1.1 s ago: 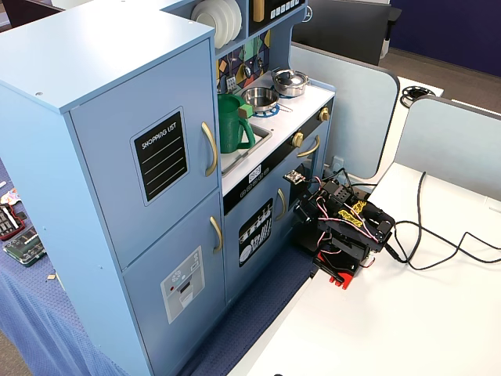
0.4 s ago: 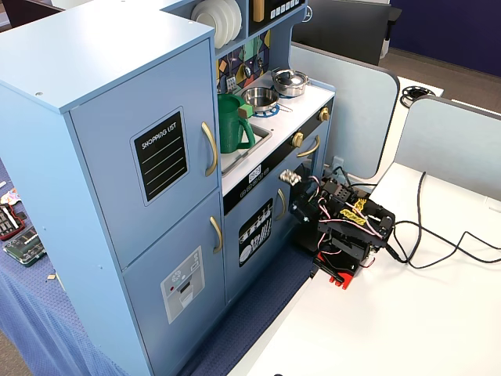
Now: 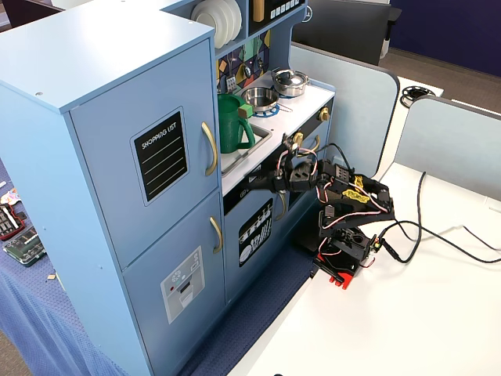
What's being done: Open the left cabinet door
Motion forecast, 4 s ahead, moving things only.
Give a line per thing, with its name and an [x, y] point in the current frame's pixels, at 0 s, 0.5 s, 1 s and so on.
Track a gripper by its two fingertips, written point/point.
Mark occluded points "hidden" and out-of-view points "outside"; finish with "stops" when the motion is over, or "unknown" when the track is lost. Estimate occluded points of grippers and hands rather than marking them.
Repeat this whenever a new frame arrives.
blue cabinet door with shopping list: [157, 150] [157, 150] [163, 154] [173, 161] [175, 162] [177, 167] [187, 184] stops
gripper: [245, 178]/[243, 181] [222, 156]/[221, 163] [209, 163]/[210, 171] [237, 167]/[239, 174] [250, 141]/[250, 143] [230, 165]/[231, 165] [241, 193]/[241, 193] [257, 187]/[257, 187] [296, 222]/[296, 222]

